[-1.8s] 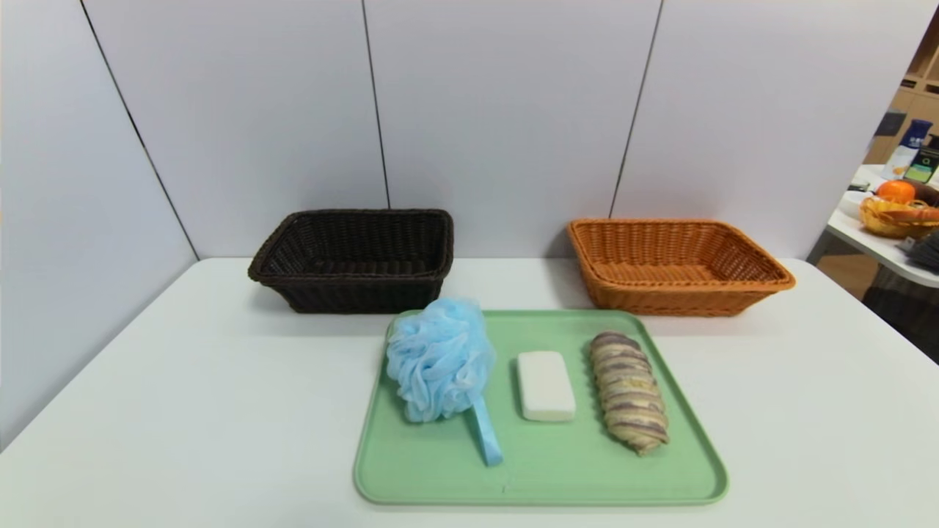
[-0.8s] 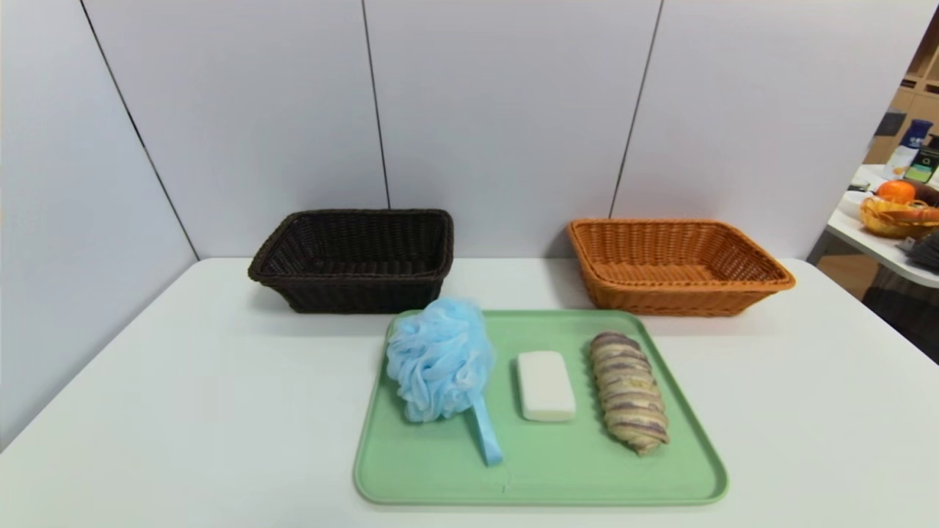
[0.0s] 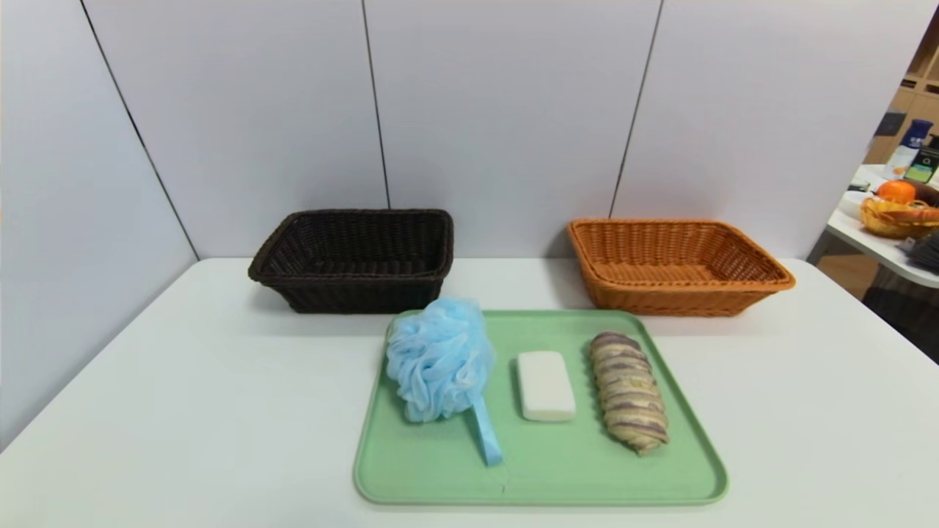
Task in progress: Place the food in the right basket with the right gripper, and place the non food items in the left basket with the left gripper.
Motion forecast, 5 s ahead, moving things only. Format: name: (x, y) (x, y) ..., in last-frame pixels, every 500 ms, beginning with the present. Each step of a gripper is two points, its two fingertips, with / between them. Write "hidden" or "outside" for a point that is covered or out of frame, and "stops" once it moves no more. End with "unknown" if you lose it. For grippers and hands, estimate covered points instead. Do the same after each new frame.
robot's left gripper: outside outside/(41, 472) (84, 362)/(165, 401) (250, 337)/(321, 356) (337, 347)/(413, 357) (345, 346)/(423, 360) (380, 333)/(459, 344) (392, 341)/(467, 349) (406, 355)/(477, 361) (411, 360)/(480, 366) (427, 360)/(462, 363)
robot's right gripper: outside outside (920, 445)/outside (837, 410)/(920, 389) (819, 405)/(903, 387) (820, 408)/(904, 390) (828, 414)/(914, 398) (838, 415)/(923, 398) (843, 418)/(927, 400) stops

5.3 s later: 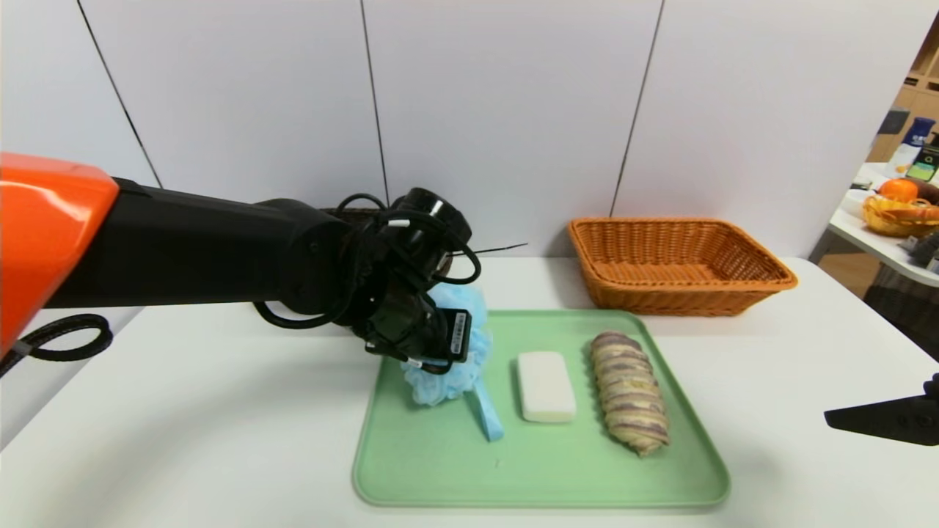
blue bath pouf: (445, 349) (419, 287) (366, 222) (324, 198) (321, 215) (326, 228) (330, 242) (330, 248) (329, 249) (329, 249) hidden
robot's left gripper: (427, 351)/(458, 353) (414, 312)/(443, 314) (344, 231)/(372, 232) (299, 202)/(323, 201) (304, 232)/(324, 231) (311, 244)/(330, 243) (302, 243)/(341, 240) (288, 229)/(342, 225) (305, 225)/(370, 224) (389, 271)/(465, 277) (456, 332)/(538, 351)
robot's right gripper: (848, 424)/(932, 406) (848, 428)/(933, 410) (847, 430)/(932, 412) (850, 432)/(934, 414) (856, 430)/outside (844, 416)/(927, 400) (845, 417)/(927, 400) (848, 418)/(930, 401) (852, 424)/(933, 406) (861, 442)/outside (869, 459)/outside

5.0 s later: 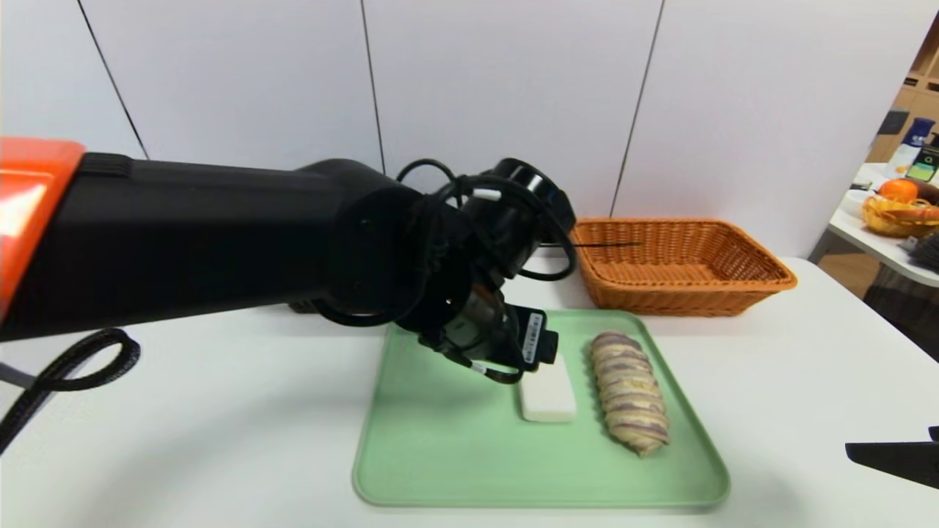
white soap bar: (546, 386) (546, 386) (546, 386) (546, 386) (546, 386) (546, 386) (546, 386) (530, 371) (504, 346) (477, 320) (446, 294)
robot's left gripper: (456, 332)/(538, 351) (484, 354)/(566, 372) (490, 365)/(571, 378) (498, 364)/(577, 375) (504, 371)/(582, 385) (504, 378)/(580, 392) (503, 379)/(579, 394) (518, 383)/(562, 391) (511, 368)/(555, 375) (442, 304)/(488, 307) (360, 232)/(403, 232)
robot's right gripper: (869, 459)/outside (870, 478)/outside (865, 478)/outside (859, 480)/(935, 456) (860, 481)/(936, 457) (861, 486)/(937, 461) (863, 486)/(938, 461) (866, 488)/outside (868, 488)/outside (871, 488)/outside (875, 492)/outside

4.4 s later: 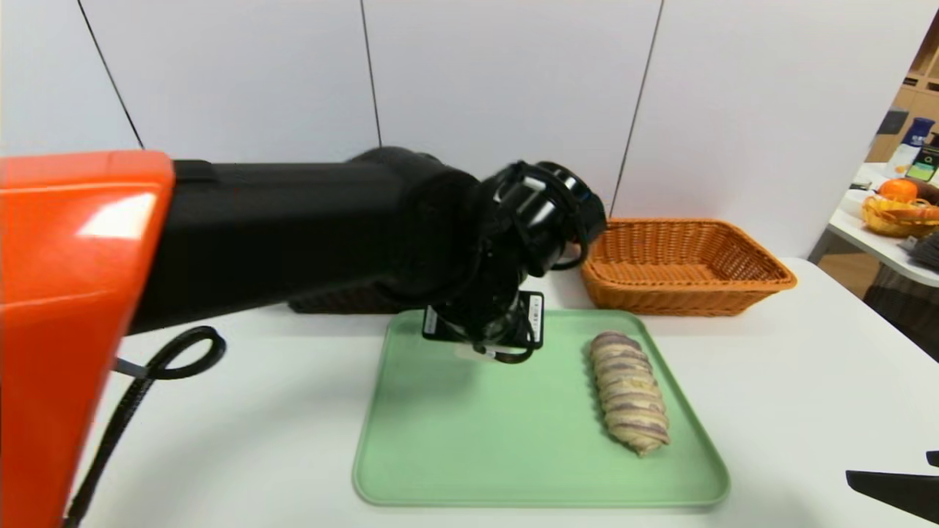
white soap bar: (483, 326) (452, 299) (421, 273) (397, 254) (400, 264) stops
robot's left gripper: (460, 321)/(506, 326) (370, 240)/(414, 241) (365, 232)/(402, 229) (382, 247)/(416, 246) (387, 256)/(419, 256) (388, 257)/(420, 256) (384, 254)/(424, 254) (372, 239)/(425, 238) (331, 209)/(402, 207) (268, 219)/(356, 223) (253, 297)/(329, 323)
robot's right gripper: (870, 488)/outside (875, 491)/outside (876, 494)/outside (875, 495)/outside (873, 500)/outside (873, 500)/outside (874, 501)/outside (878, 499)/outside (885, 495)/outside (888, 493)/outside (879, 436)/outside

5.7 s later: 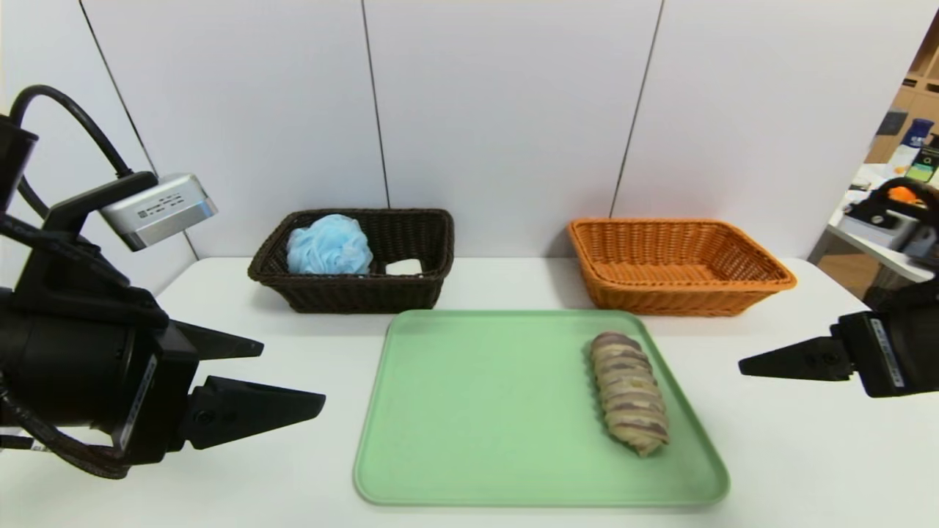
striped bread roll: (628, 392) (628, 392) (628, 392) (627, 391) (624, 390) (630, 370) (641, 336) (698, 290) (739, 248) (718, 232) (692, 224)
robot's left gripper: (252, 357)/(313, 406) (272, 354)/(335, 398) (283, 352)/(346, 394) (290, 348)/(353, 388) (295, 343)/(358, 381) (297, 341)/(360, 379) (296, 341)/(359, 378) (291, 338)/(354, 376) (294, 331)/(358, 369) (297, 338)/(360, 375) (302, 341)/(365, 376)
robot's right gripper: (751, 372)/(826, 364) (658, 380)/(739, 367) (615, 382)/(701, 382) (591, 388)/(672, 391) (597, 392)/(657, 395) (628, 378)/(632, 379) (648, 332)/(653, 333) (705, 289)/(710, 289) (757, 250)/(762, 248) (733, 237)/(736, 235) (711, 226)/(714, 223)

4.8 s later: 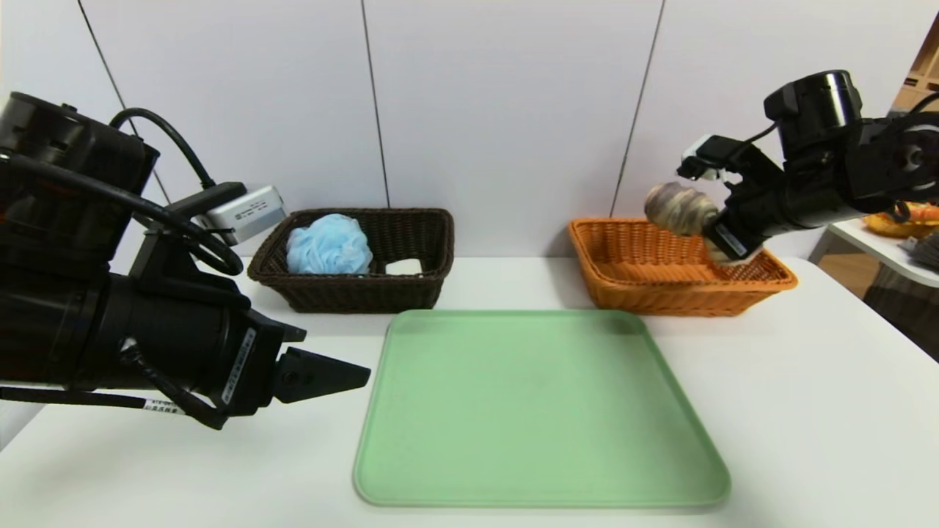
striped bread roll: (700, 224) (680, 224) (668, 246) (662, 255) (657, 263) (653, 270) stops
robot's left gripper: (298, 342)/(362, 378) (312, 333)/(375, 367) (313, 334)/(376, 368) (313, 335)/(376, 368) (313, 335)/(376, 369) (313, 334)/(375, 368) (302, 321)/(367, 352) (274, 294)/(343, 324) (196, 278)/(276, 303) (62, 287)/(169, 305) outside/(81, 363)
robot's right gripper: (718, 227)/(720, 224) (697, 228)/(699, 225) (686, 250)/(691, 243) (675, 257)/(699, 225) (674, 251)/(706, 210) (674, 257)/(708, 212) (677, 242)/(722, 200) (711, 239)/(779, 209) (786, 247)/(881, 228) (920, 300)/outside outside

